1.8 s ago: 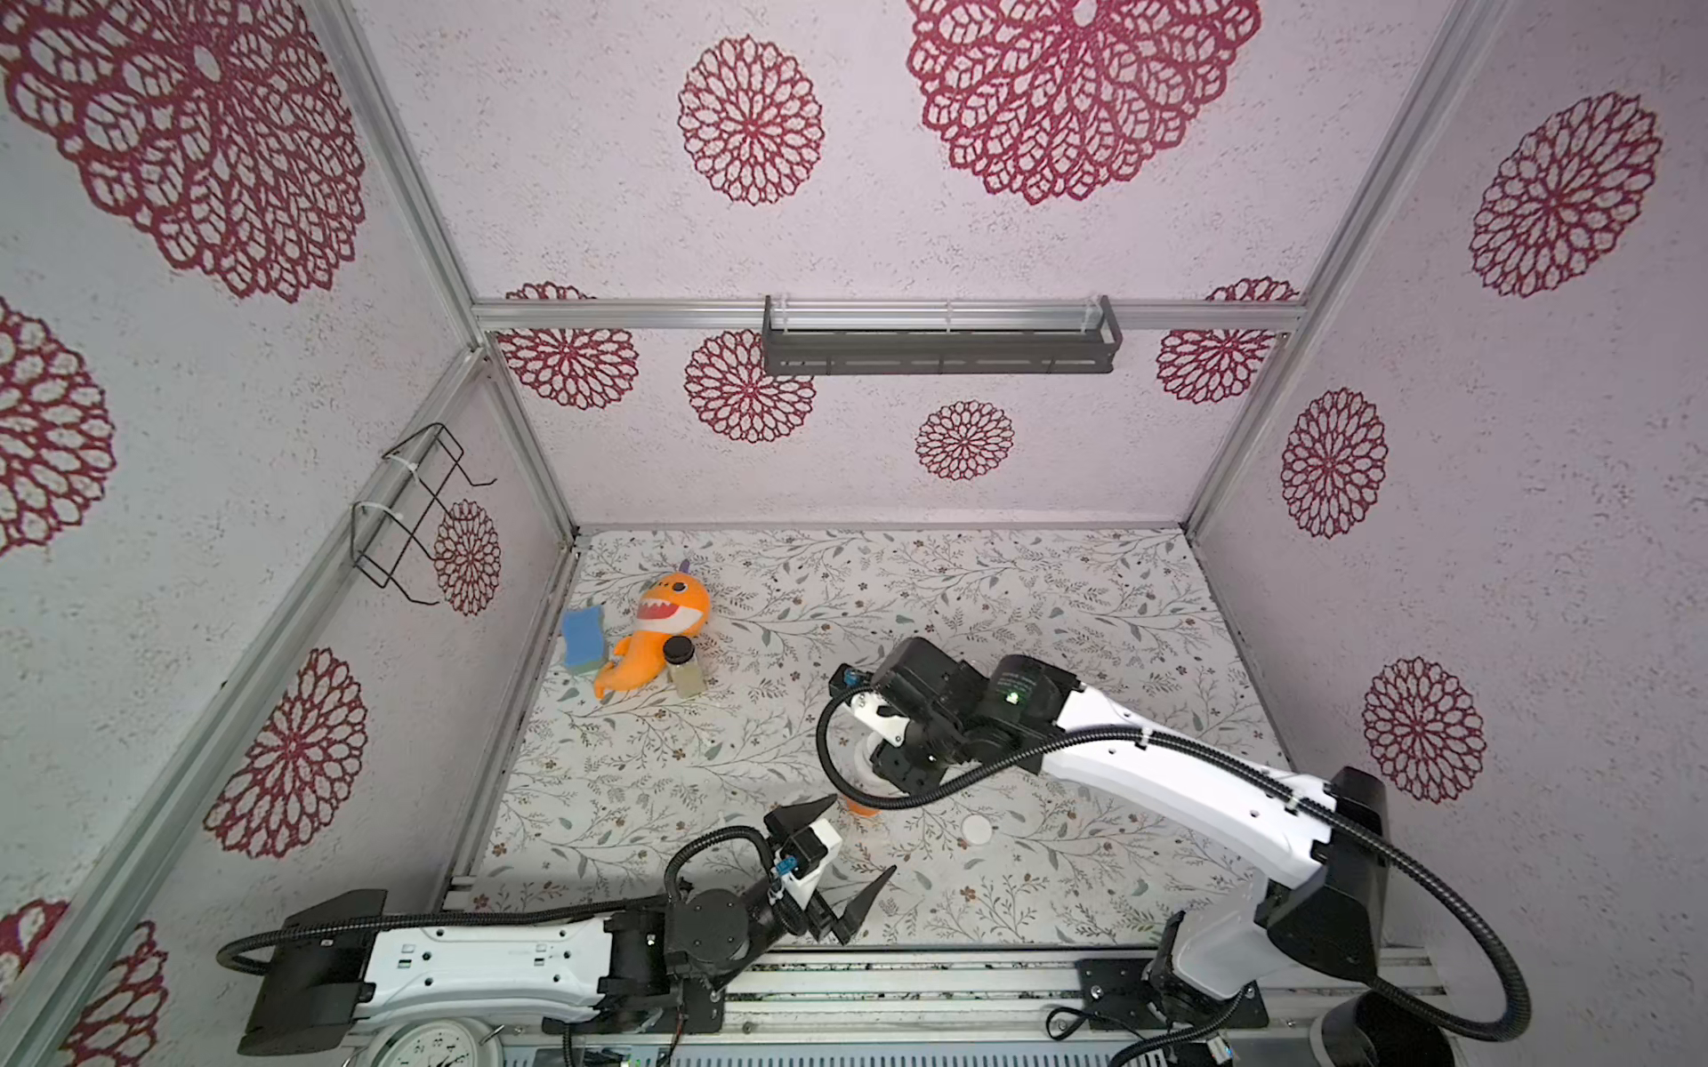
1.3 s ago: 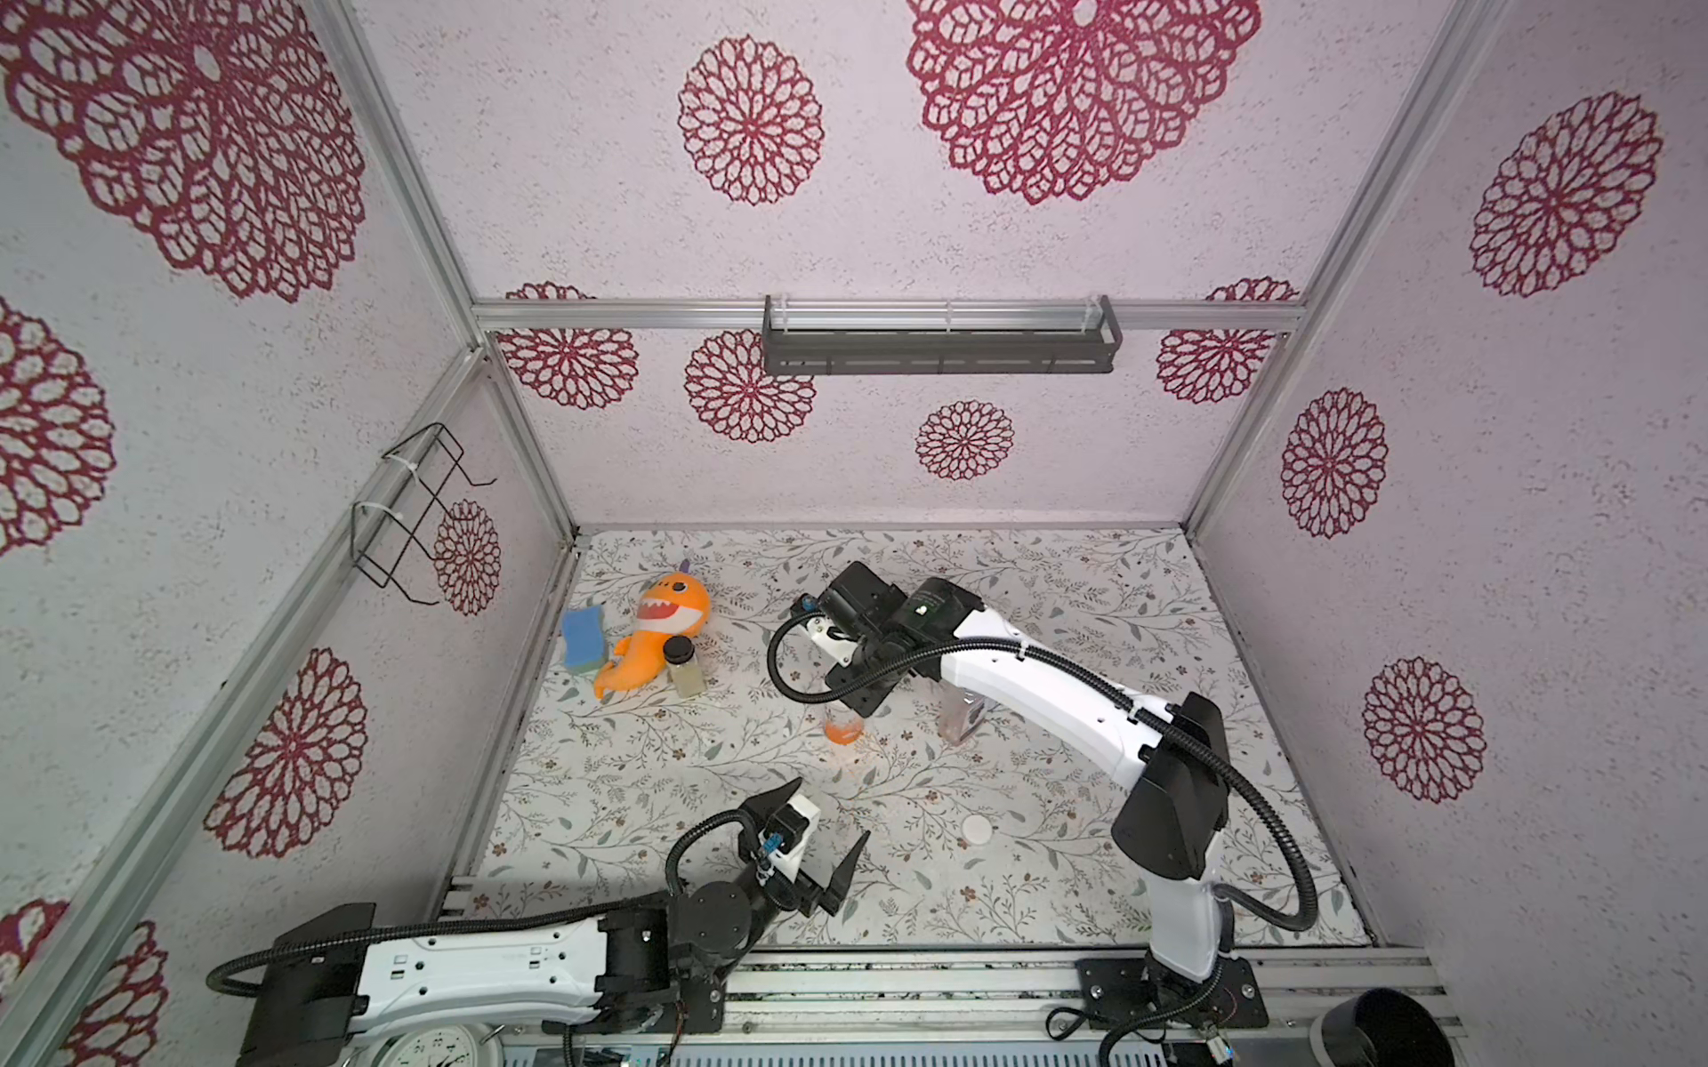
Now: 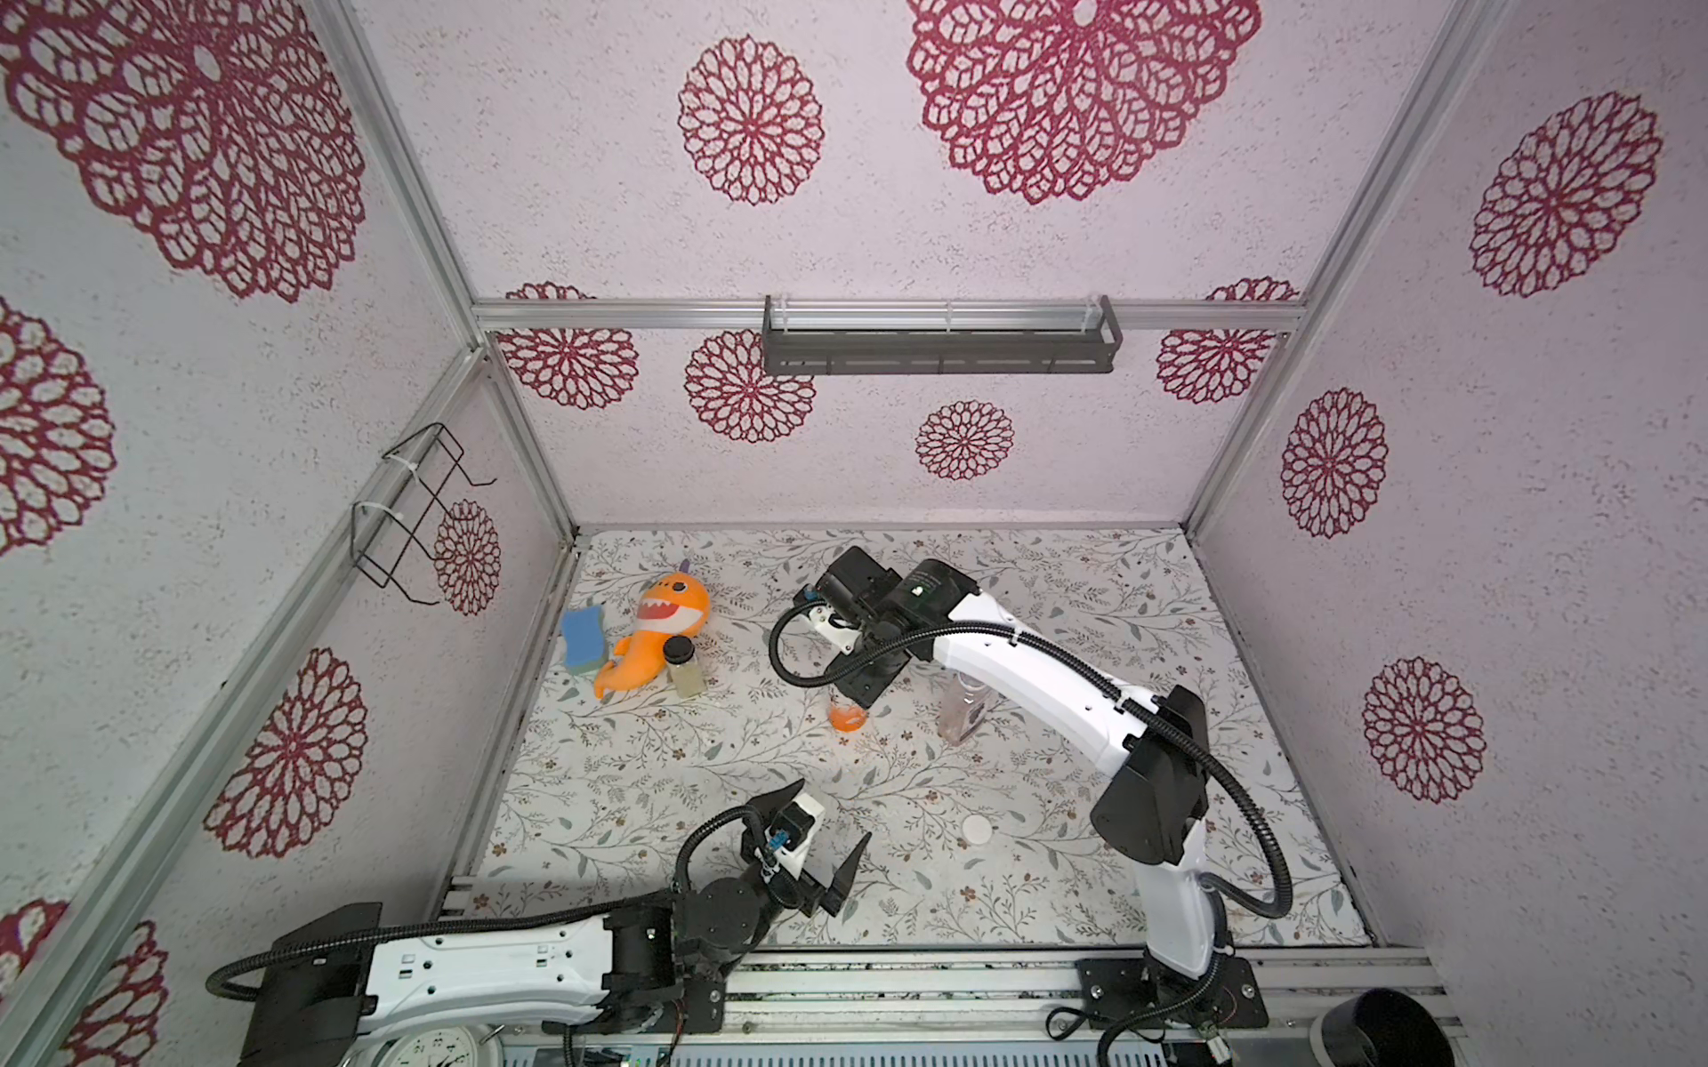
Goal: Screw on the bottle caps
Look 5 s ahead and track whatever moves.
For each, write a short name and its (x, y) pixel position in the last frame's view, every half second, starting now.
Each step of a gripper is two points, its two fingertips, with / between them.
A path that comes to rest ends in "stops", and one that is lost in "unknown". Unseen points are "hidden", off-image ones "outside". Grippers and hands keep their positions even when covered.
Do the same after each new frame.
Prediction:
clear plastic bottle: (961, 704) (961, 704) (961, 704) (961, 704) (961, 704) (961, 704) (964, 714) (954, 745) (927, 798) (908, 826) (901, 832)
robot's left gripper: (804, 784)/(867, 834) (797, 781)/(862, 824) (844, 768)/(906, 818) (861, 769)/(921, 821) (859, 766)/(920, 819) (856, 767)/(916, 819) (856, 769)/(914, 824) (877, 784)/(930, 850) (877, 788)/(927, 852) (884, 793)/(924, 843) (890, 800)/(919, 835)
robot's right gripper: (846, 689)/(873, 659) (912, 658)/(957, 627) (980, 664)/(1029, 652) (958, 668)/(1002, 661) (959, 672)/(994, 666) (953, 678)/(985, 672) (958, 683)/(986, 678) (970, 708)/(997, 705) (949, 768)/(974, 762) (930, 785)/(954, 777) (924, 790)/(948, 782)

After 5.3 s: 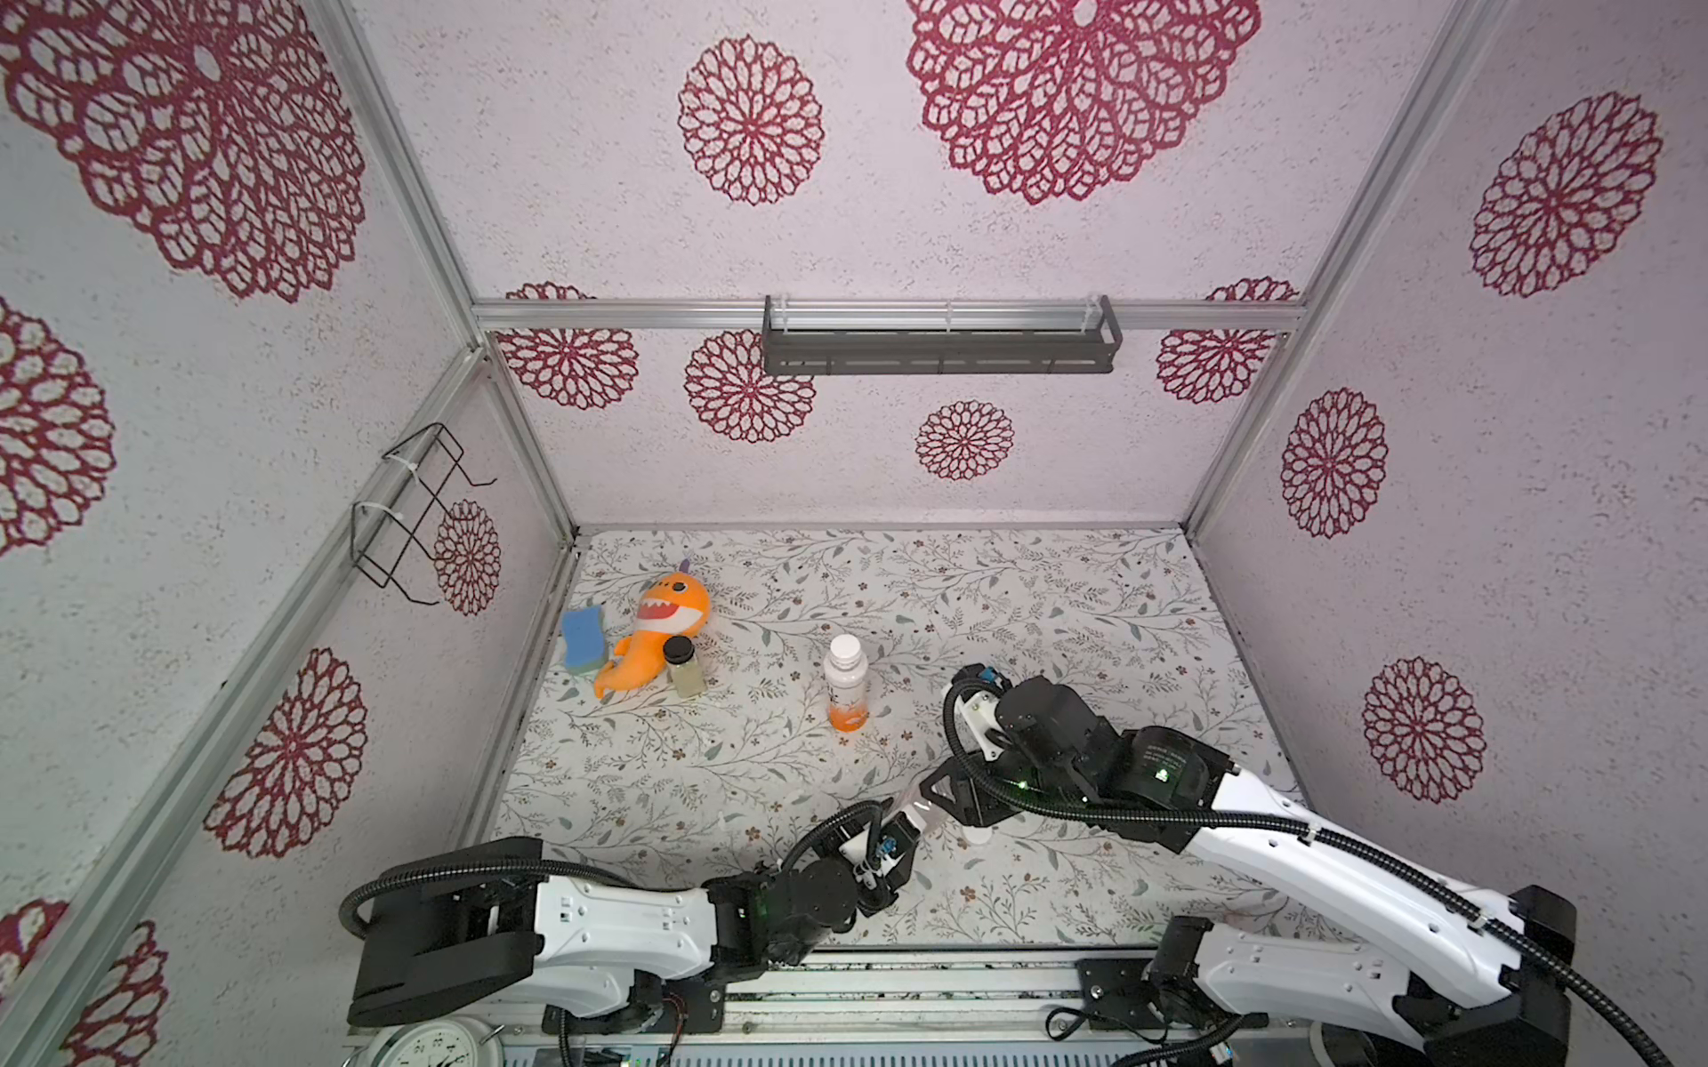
clear plastic bottle: (899, 832) (899, 832) (897, 829) (880, 810) (845, 800) (842, 811) (844, 815) (846, 816) (848, 817) (857, 825) (868, 842)
robot's left gripper: (891, 801)/(917, 833) (893, 803)/(915, 830) (893, 804)/(914, 830) (865, 803)/(890, 830) (836, 799)/(862, 827) (840, 806)/(865, 836) (842, 811)/(866, 841) (842, 811)/(866, 842) (843, 813)/(867, 844) (850, 819)/(872, 850) (866, 838)/(886, 872)
robot's right gripper: (923, 791)/(947, 782) (921, 791)/(949, 781) (919, 787)/(960, 772) (999, 729)/(1054, 716) (1008, 822)/(1055, 806) (974, 839)/(1015, 828) (961, 832)/(996, 824) (963, 834)/(995, 827) (966, 834)/(995, 828) (967, 776)/(995, 765) (936, 817)/(955, 791)

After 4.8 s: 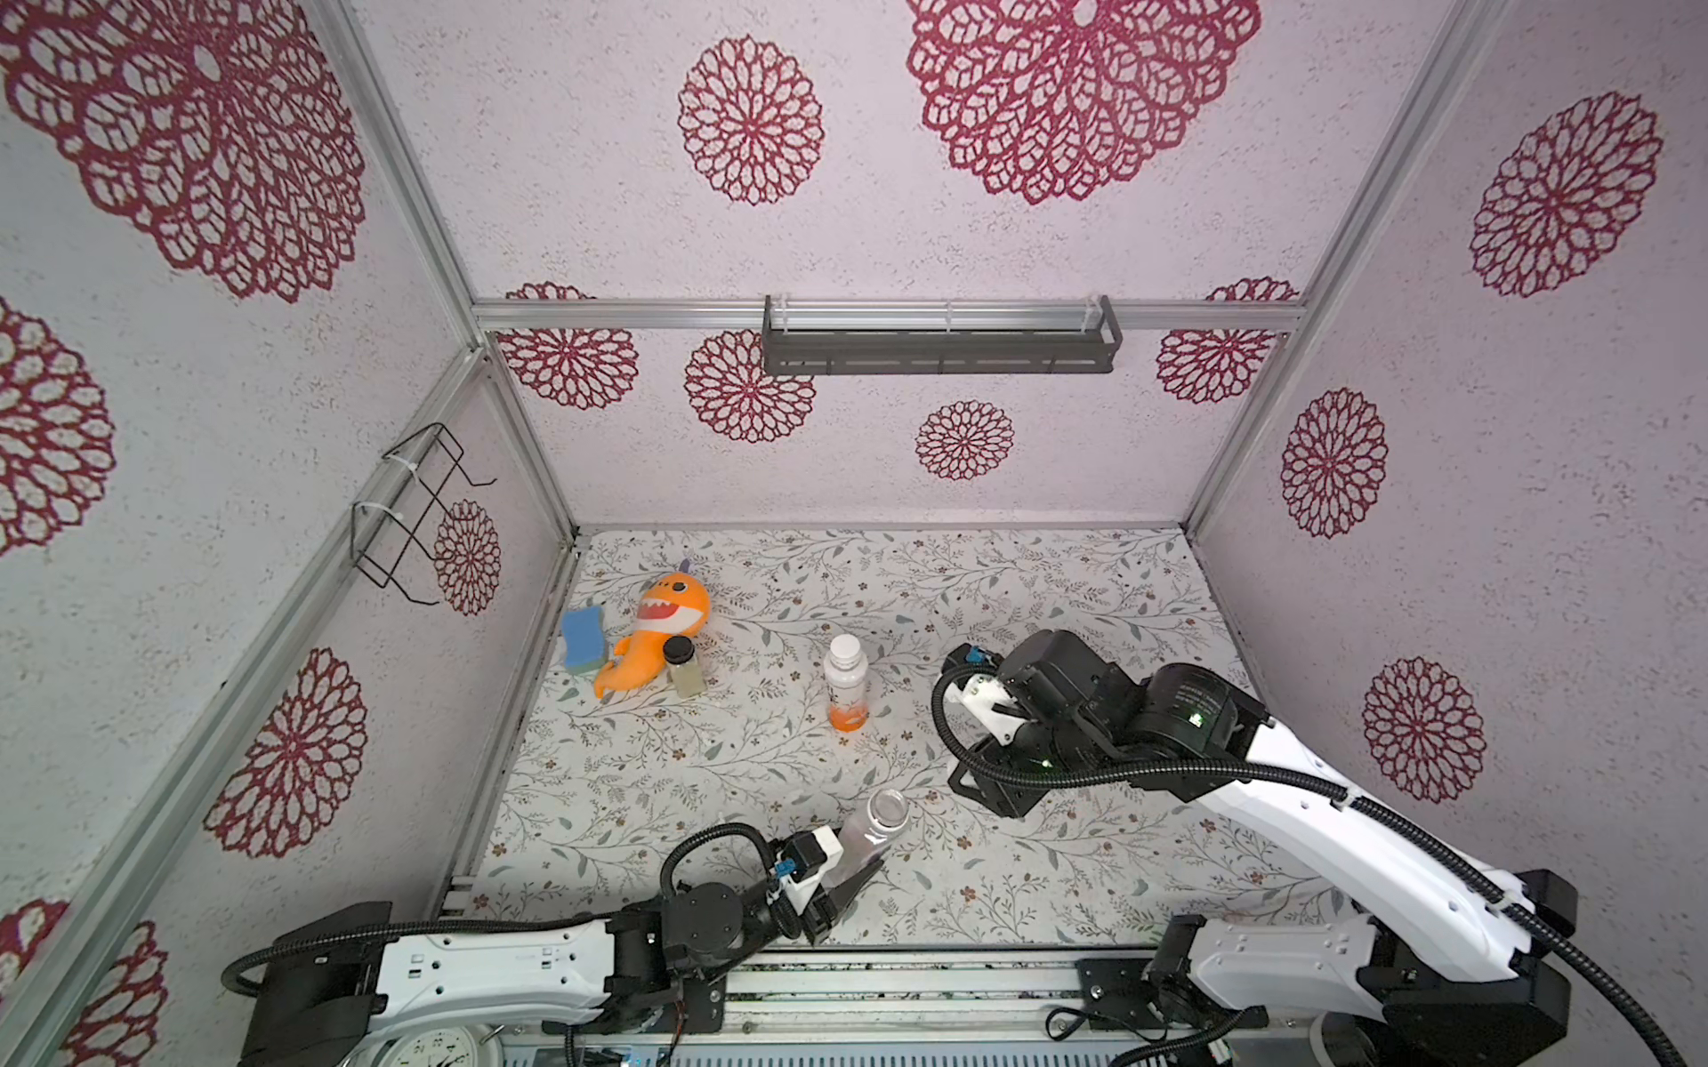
robot's right gripper: (953, 787)/(976, 766) (920, 843)/(936, 815) (923, 840)/(940, 813) (928, 828)/(945, 804) (924, 830)/(941, 808) (917, 833)/(933, 813) (915, 840)/(933, 820) (899, 852)/(916, 830) stops

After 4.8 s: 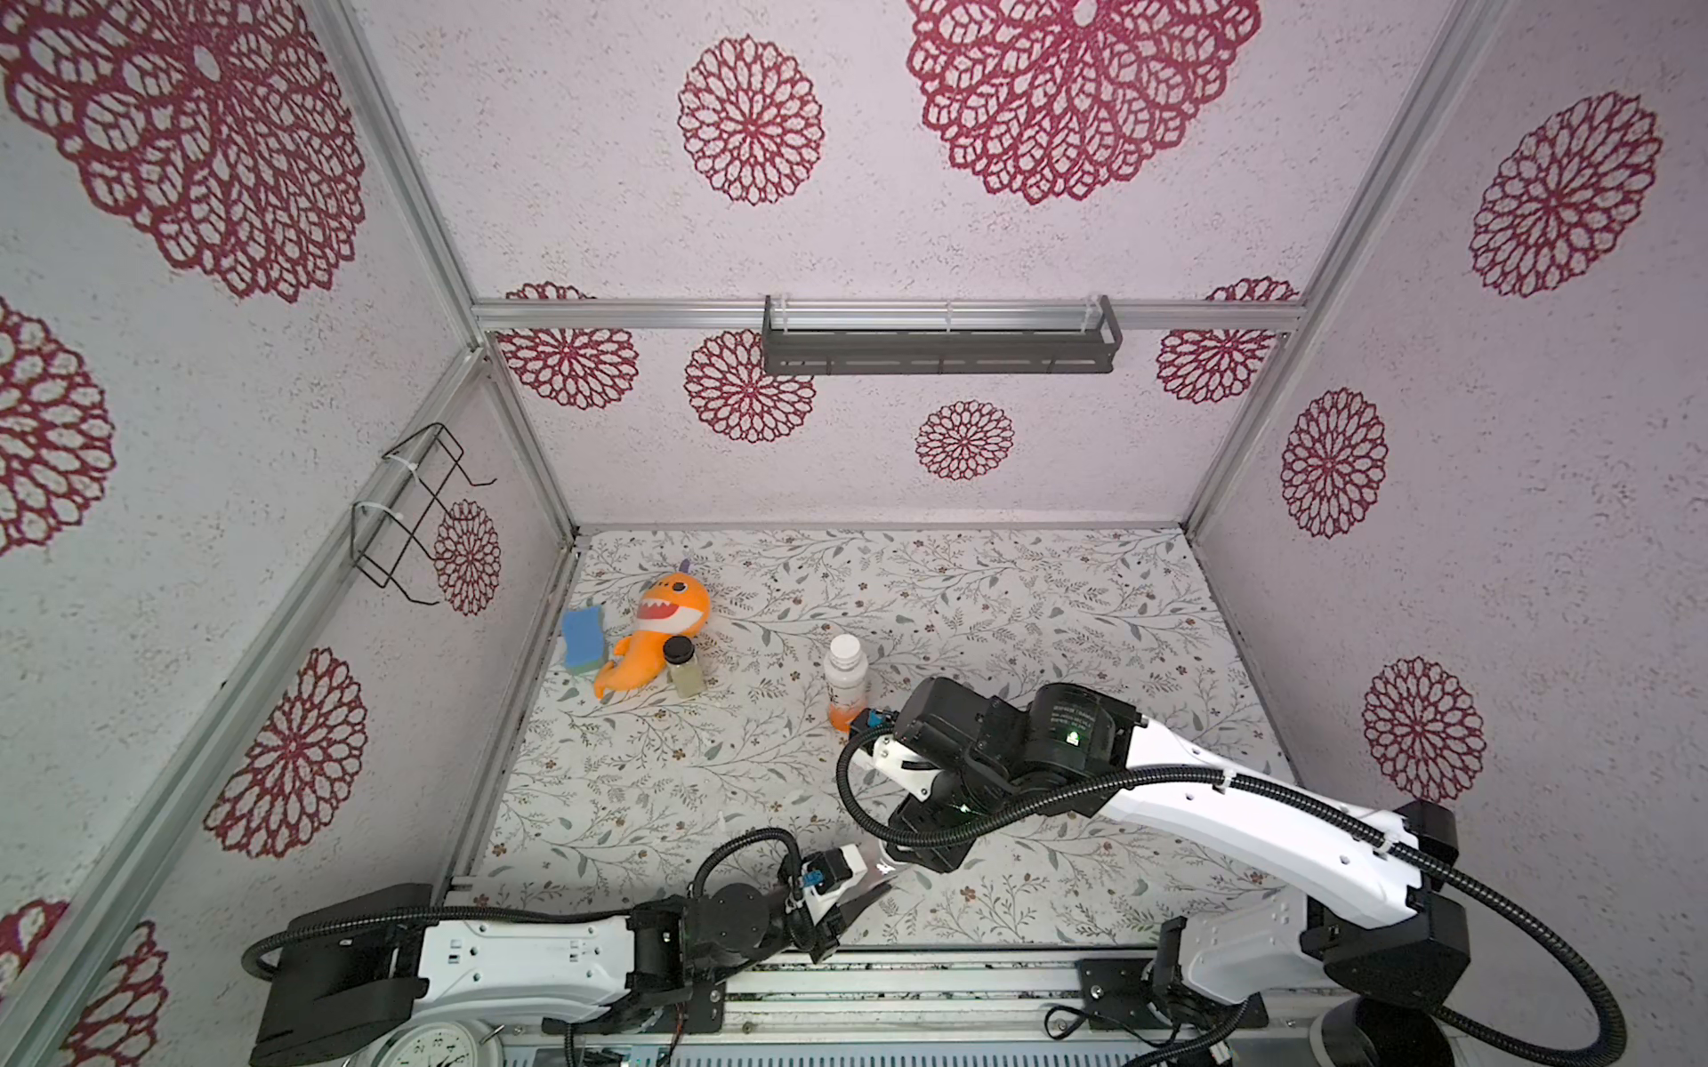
robot's right gripper: (893, 854)/(912, 827) (892, 857)/(912, 830) (890, 859)/(911, 832) (887, 858)/(909, 830) (874, 857)/(900, 824) (871, 855)/(902, 811) (881, 828)/(916, 776) (887, 823)/(921, 773) (889, 825)/(923, 776) (901, 857)/(925, 794) (921, 872)/(936, 807)

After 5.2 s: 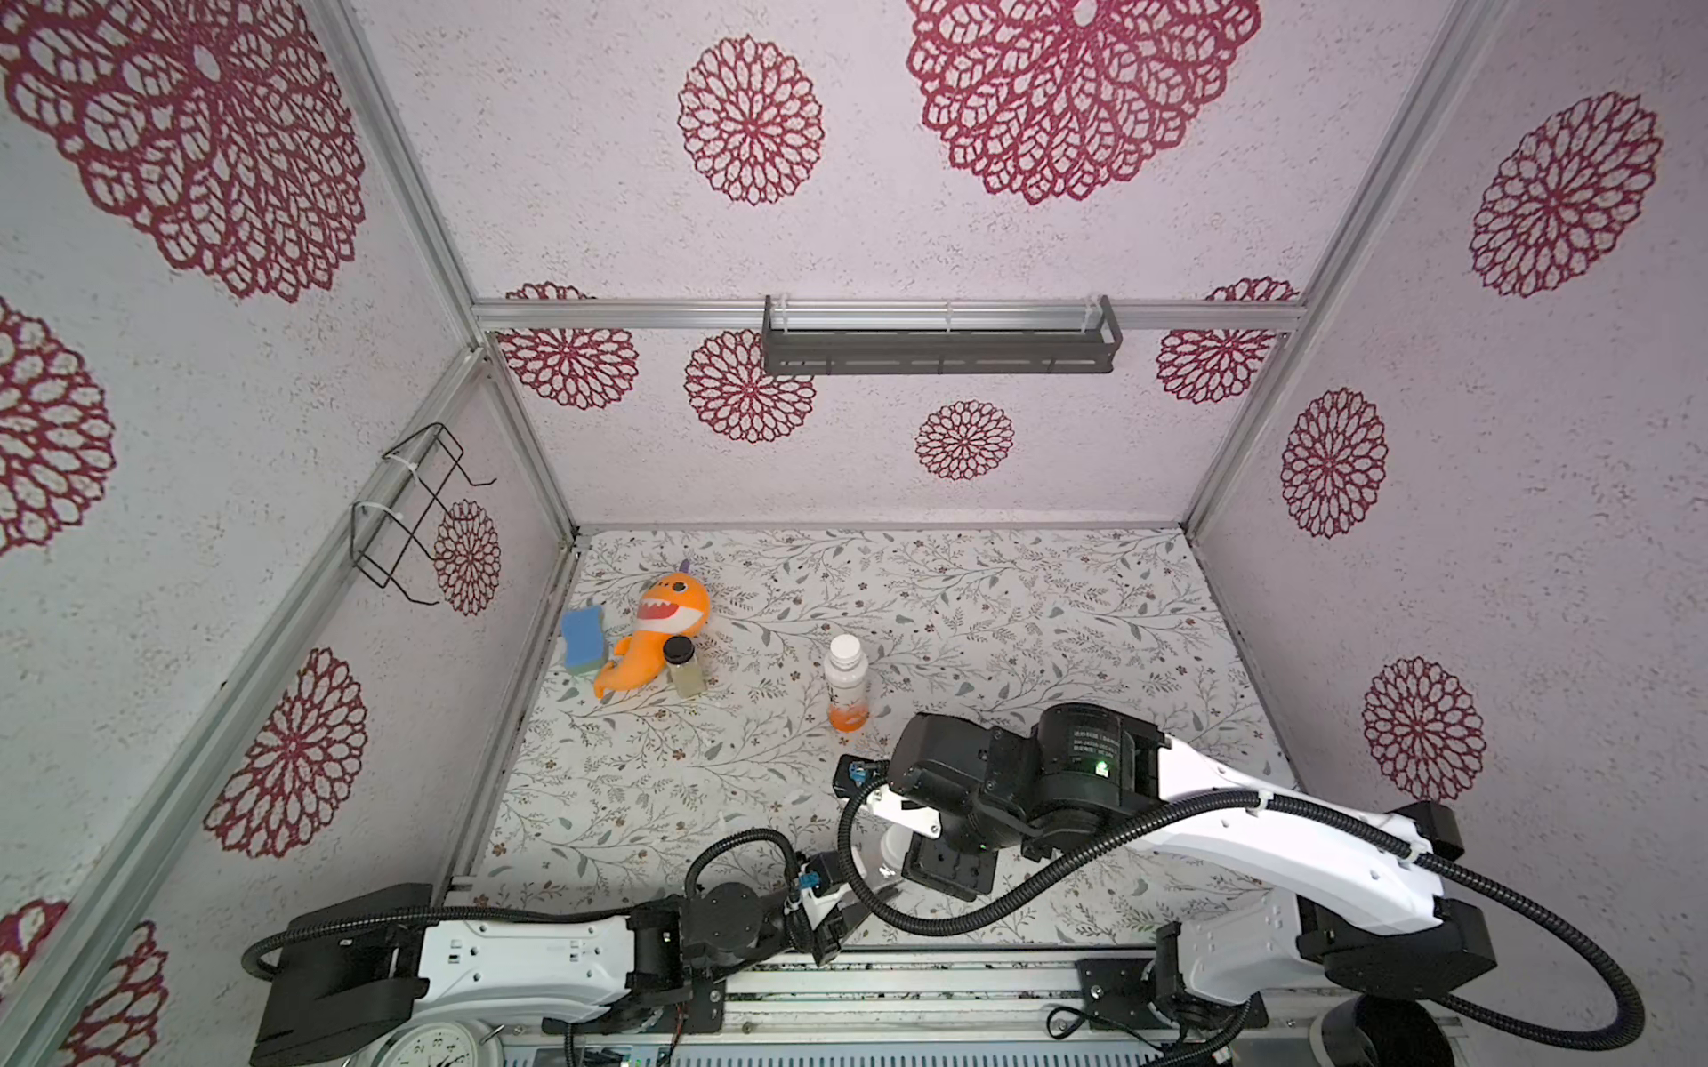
white bottle cap: (894, 848) (889, 852) (886, 854) hidden (908, 861) (911, 873) (912, 880) (909, 878) (907, 878) hidden hidden
robot's right gripper: (912, 869)/(927, 805) (899, 866)/(914, 803) (883, 859)/(900, 797) (878, 865)/(893, 802) (944, 886)/(942, 816) (937, 896)/(923, 836) (928, 901)/(913, 846) (917, 898)/(905, 847) (912, 891)/(904, 846) (900, 875)/(905, 837) (886, 871)/(905, 830)

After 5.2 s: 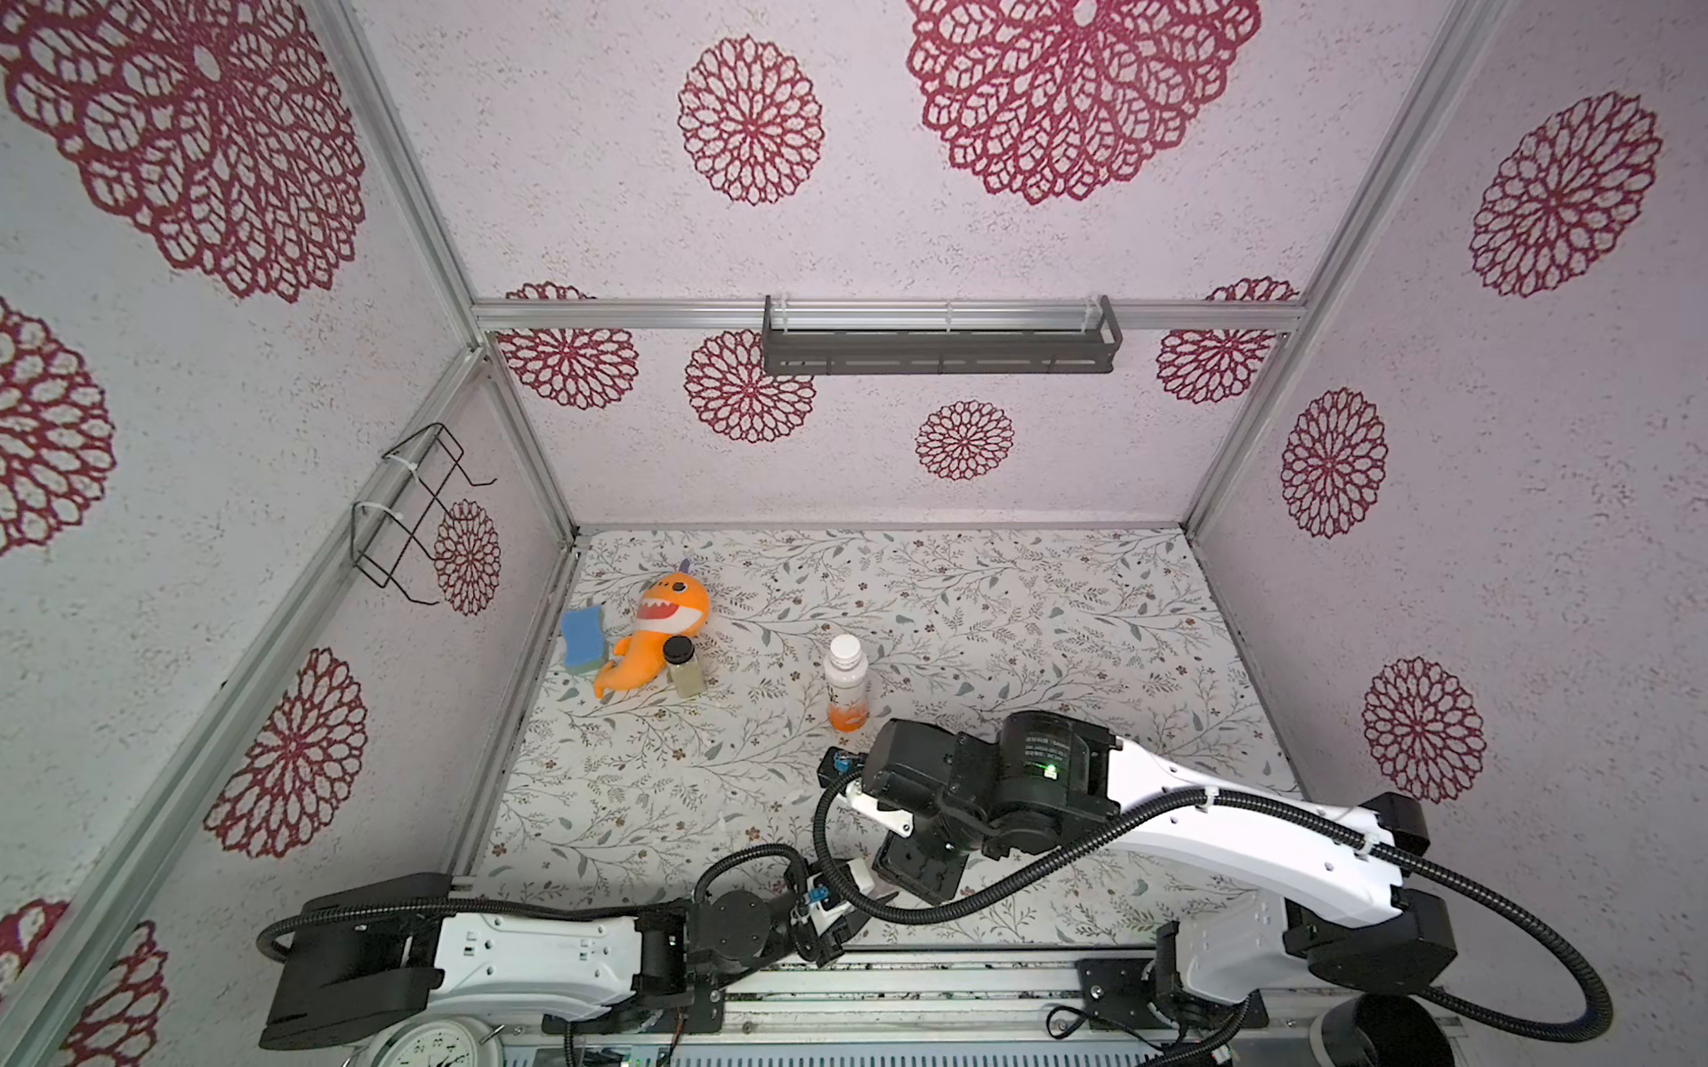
clear plastic bottle: (862, 883) (888, 894) (893, 904) (891, 904) (887, 903) (878, 897) (865, 885) (881, 887) (892, 901) stops
robot's left gripper: (881, 863)/(895, 892) (892, 884)/(902, 917) (898, 900)/(907, 934) (898, 900)/(907, 934) (896, 893)/(906, 927) (888, 879)/(899, 911) (877, 866)/(891, 896) (885, 867)/(898, 898) (897, 891)/(906, 925) stops
robot's right gripper: (886, 876)/(908, 824) (966, 904)/(961, 827) (937, 927)/(919, 864) (932, 919)/(917, 868) (927, 910)/(916, 868) (912, 896)/(914, 857) (886, 875)/(905, 845) (886, 861)/(917, 814) (938, 917)/(934, 853) (928, 923)/(918, 868) (918, 911)/(912, 869)

